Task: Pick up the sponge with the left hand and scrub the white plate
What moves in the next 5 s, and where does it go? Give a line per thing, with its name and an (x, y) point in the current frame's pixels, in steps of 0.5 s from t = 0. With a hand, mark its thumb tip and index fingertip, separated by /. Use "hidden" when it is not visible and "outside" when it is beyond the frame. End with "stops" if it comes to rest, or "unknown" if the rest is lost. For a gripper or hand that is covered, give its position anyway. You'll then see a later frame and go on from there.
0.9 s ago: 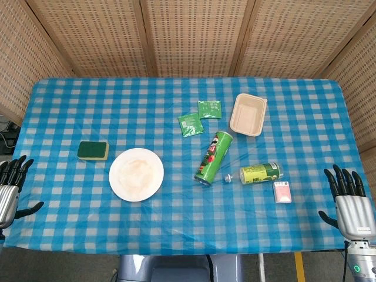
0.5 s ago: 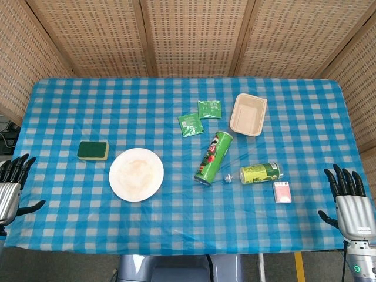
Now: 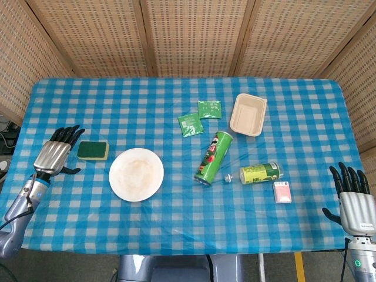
green and yellow sponge: (93, 151) (93, 151) (93, 151) (96, 148) (120, 151) (137, 155) (143, 158) (144, 161) (139, 161) (136, 164) (136, 162)
left robot hand: (81, 169)/(85, 130) (93, 161)/(100, 129) (96, 159)/(101, 136) (100, 155)/(104, 137) (123, 159)/(126, 141) (138, 162)/(140, 145) (145, 164)/(145, 148) (146, 166)/(146, 150) (140, 167)/(141, 150) (138, 170)/(139, 153) (138, 168)/(138, 151)
right robot hand: (323, 209)/(331, 167) (326, 208)/(334, 166) (326, 208)/(334, 166) (326, 209)/(334, 166) (326, 209)/(334, 166) (325, 209)/(334, 167) (327, 209)/(335, 167) (328, 208)/(337, 166) stops

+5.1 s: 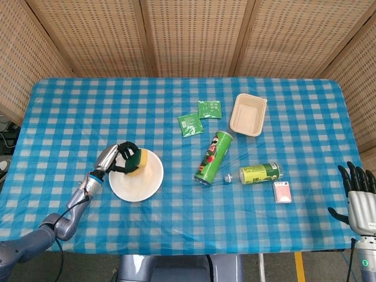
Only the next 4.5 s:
green and yellow sponge: (136, 162) (140, 160) (142, 160) (150, 160) (148, 161) (145, 157) (129, 163) (128, 166) (120, 154) (103, 146)
left robot hand: (137, 167)/(138, 150) (142, 165)/(143, 149) (144, 165)/(145, 149) (152, 166)/(153, 148) (151, 167)/(152, 150) (146, 164)/(147, 146) (130, 169)/(132, 152) (130, 171)/(130, 155) (122, 160)/(123, 142) (105, 153)/(108, 135)

